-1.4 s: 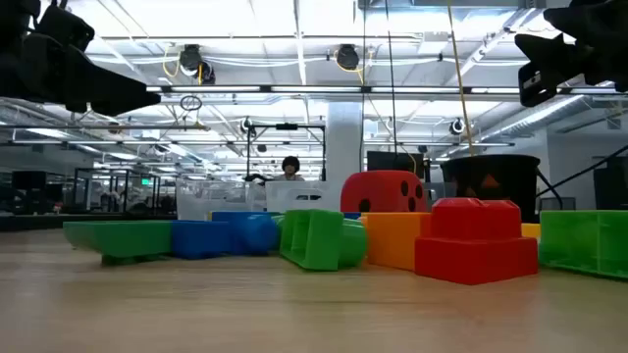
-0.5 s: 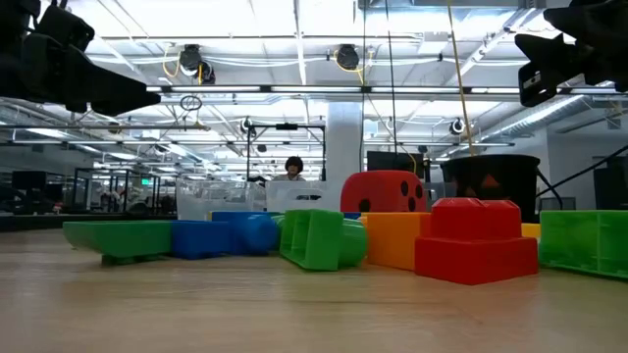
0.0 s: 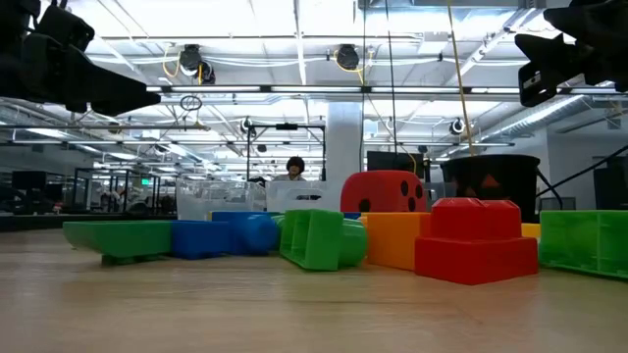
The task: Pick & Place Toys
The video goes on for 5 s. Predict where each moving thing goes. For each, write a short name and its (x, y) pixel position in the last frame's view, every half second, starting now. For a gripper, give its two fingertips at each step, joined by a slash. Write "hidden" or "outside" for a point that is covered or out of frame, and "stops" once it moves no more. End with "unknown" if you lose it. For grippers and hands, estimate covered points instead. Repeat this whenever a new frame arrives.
robot's right gripper: (541, 30)/(518, 47) (542, 30)/(519, 47) (541, 30)/(518, 47) (541, 30)/(518, 47) (542, 30)/(519, 47) outside/(528, 6) outside outside (411, 1)/(432, 41) (529, 198)/(569, 200) (497, 227)/(540, 234)

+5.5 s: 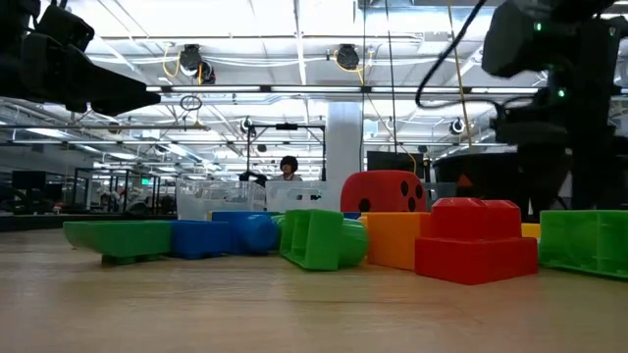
red foam die: (384, 204) (384, 204) (384, 204) (369, 204) (347, 203) stops
large green building block: (588, 243) (588, 243) (588, 243) (588, 243) (590, 243) (605, 244) (621, 244) stops
robot's right gripper: (537, 210)/(574, 209) (532, 227)/(574, 221) (529, 254)/(565, 250) (467, 210)/(483, 211) (413, 214)/(423, 213) (491, 216)/(492, 224) (461, 4)/(438, 36) outside (485, 146)/(448, 150) (528, 238)/(482, 228) (532, 252)/(496, 244)

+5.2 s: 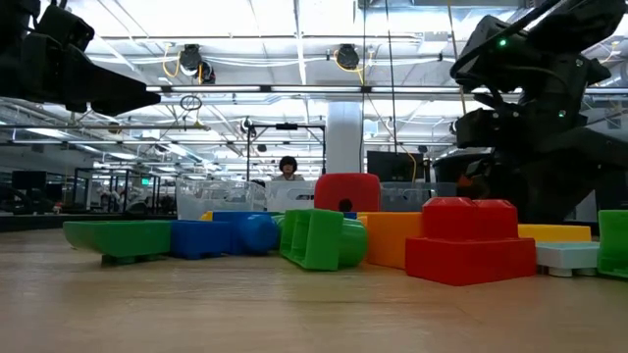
flat white box: hidden (448, 163) (375, 123) (401, 162) (416, 185) hidden hidden hidden hidden hidden hidden
robot's right gripper: (527, 239)/(497, 234) (418, 115)/(415, 124) (371, 127)/(391, 133) (392, 174)/(415, 176) (396, 185)/(424, 185) (370, 144)/(394, 155) (366, 39)/(369, 70) outside (430, 148)/(410, 156) (436, 205)/(435, 205) (498, 227)/(498, 226)

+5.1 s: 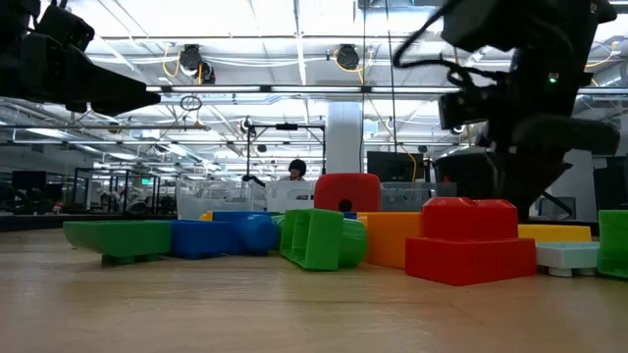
translucent flat case: hidden hidden hidden hidden hidden (423, 99) (413, 121) (409, 158) (409, 176) hidden hidden
robot's right gripper: (506, 222)/(506, 222) (480, 172)/(478, 172) (496, 197)/(478, 195) (519, 249)/(502, 239) (530, 254)/(514, 247) (474, 147)/(462, 159) (402, 113)/(419, 125) (405, 164)/(427, 165) (401, 179)/(423, 180) (399, 179)/(423, 180) (384, 154)/(408, 157)

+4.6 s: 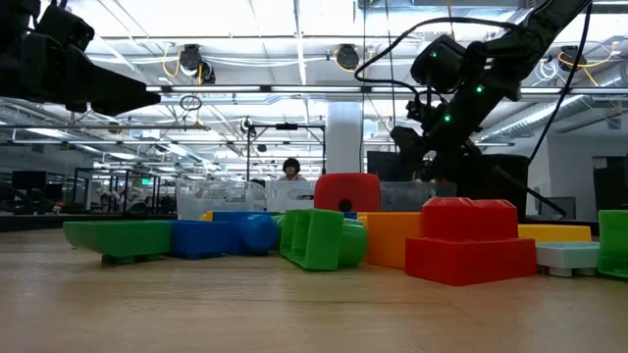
robot's left gripper: (162, 99)/(148, 89) (162, 99)/(148, 89) (162, 99)/(148, 89) (162, 99)/(148, 89) (162, 99)/(148, 89) (162, 97)/(149, 86) (162, 91)/(149, 59) (162, 95)/(153, 58) (168, 103)/(157, 62) (118, 207)/(109, 165) (82, 227)/(85, 207)
robot's right gripper: (395, 175)/(420, 176) (382, 139)/(404, 143) (395, 55)/(407, 72) (424, 56)/(426, 71) (461, 14)/(452, 39) outside/(478, 29) (495, 47)/(476, 72) (495, 55)/(475, 79) stops

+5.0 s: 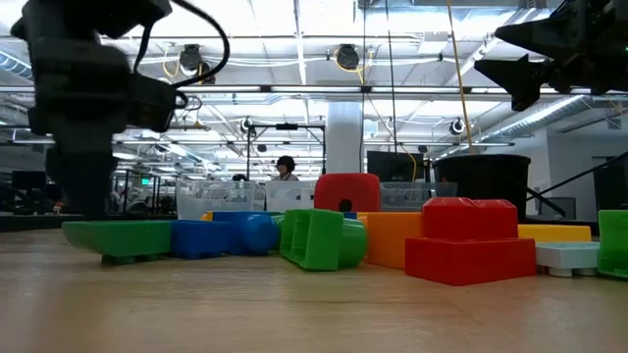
translucent case with orange label: hidden (97, 233) (97, 233) (97, 233) (99, 233) (100, 233) (100, 234) (97, 235) (166, 175) (235, 114) (270, 111)
robot's left gripper: (82, 227)/(85, 207) (94, 181)/(96, 174) (103, 192)/(107, 191) (87, 219)/(89, 228) (95, 201)/(100, 205) (91, 201)/(103, 208) (84, 228)/(91, 235) (91, 246)/(89, 254) (157, 175)/(156, 181) (230, 115)/(225, 136) (265, 111)/(261, 136)
robot's right gripper: (495, 56)/(475, 80) (495, 55)/(475, 80) (495, 56)/(475, 80) (495, 56)/(475, 80) (495, 56)/(475, 80) (495, 56)/(475, 80) (495, 56)/(475, 80) (495, 56)/(475, 80) (495, 56)/(475, 80) (499, 27)/(478, 56) (500, 21)/(479, 51)

